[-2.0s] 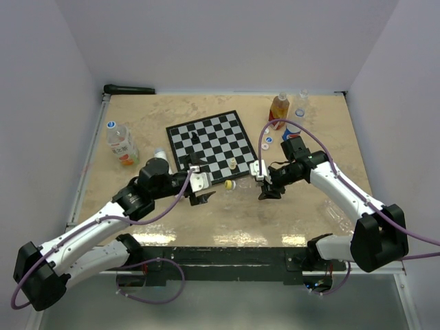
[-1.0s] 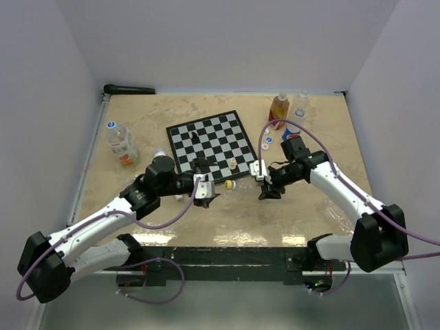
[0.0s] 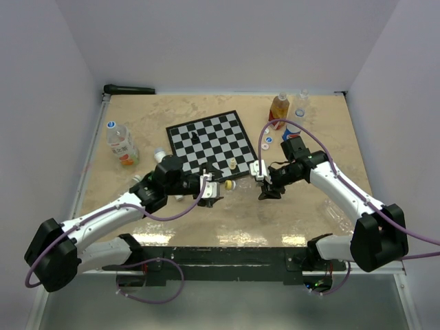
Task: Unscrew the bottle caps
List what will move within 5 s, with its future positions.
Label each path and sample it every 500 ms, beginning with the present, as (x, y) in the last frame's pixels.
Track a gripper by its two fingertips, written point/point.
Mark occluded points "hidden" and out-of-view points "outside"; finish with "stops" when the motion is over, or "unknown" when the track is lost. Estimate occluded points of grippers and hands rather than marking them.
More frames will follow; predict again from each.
clear plastic bottle: (253, 185) (253, 185) (253, 185) (253, 185) (253, 185) (253, 184) (287, 145) (303, 146) (305, 148) (301, 147) (288, 145)
yellow bottle cap: (229, 185) (229, 185) (229, 185) (228, 184) hidden hidden hidden hidden hidden (277, 166) (278, 166)
robot's left gripper: (223, 173)/(224, 196) (228, 175)/(228, 193) (230, 181)/(230, 190) (225, 184)/(229, 187) (223, 185)/(228, 186) (220, 183)/(225, 184) (230, 173)/(235, 176) (266, 148)/(271, 150) (265, 156)/(271, 158) (263, 148)/(274, 151) (243, 142)/(255, 157)
robot's right gripper: (258, 198)/(256, 187) (258, 198)/(256, 187) (258, 198)/(257, 187) (258, 197)/(256, 187) (259, 197)/(257, 187) (259, 198)/(257, 187) (288, 163)/(291, 152) (304, 161)/(309, 152) (302, 163)/(307, 153) (301, 165)/(306, 155) (283, 156)/(286, 148)

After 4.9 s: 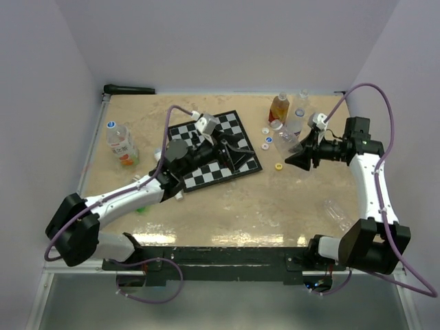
clear plastic bottle: (289, 146) (283, 147) (278, 153) (257, 159) (252, 169) (250, 170) (250, 168) (276, 151) (302, 135) (316, 125) (313, 125)
robot's left gripper: (241, 138)/(255, 152) (263, 142)/(272, 157) (275, 146)/(278, 151) (260, 150)/(262, 154) (259, 164)/(260, 168) (258, 165)/(260, 169) (252, 159)/(258, 174) (221, 152)/(233, 177) (200, 155)/(216, 177) (197, 153)/(214, 175) (197, 153)/(214, 175)
robot's right gripper: (286, 159)/(289, 151) (273, 162)/(274, 154) (270, 163)/(270, 155) (274, 170)/(278, 148) (257, 174)/(255, 148) (254, 169)/(255, 150) (256, 163)/(257, 154) (287, 156)/(292, 148) (319, 139)/(327, 134) (313, 117)/(320, 113) (308, 116)/(315, 112)

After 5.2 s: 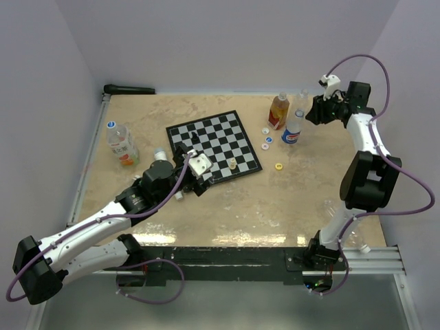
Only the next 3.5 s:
robot's left gripper: (197, 153)/(214, 175) (197, 153)/(214, 175) (197, 153)/(214, 175) (185, 146)/(205, 164) (177, 130)/(200, 144) (176, 130)/(200, 144) (177, 130)/(200, 145) (178, 139)/(200, 154)
robot's right gripper: (308, 117)/(315, 114) (305, 117)/(318, 111) (314, 108)/(330, 101) (327, 102)/(354, 88) (330, 108)/(361, 98) (337, 116)/(372, 111) (335, 122)/(368, 119) (334, 126)/(367, 123)

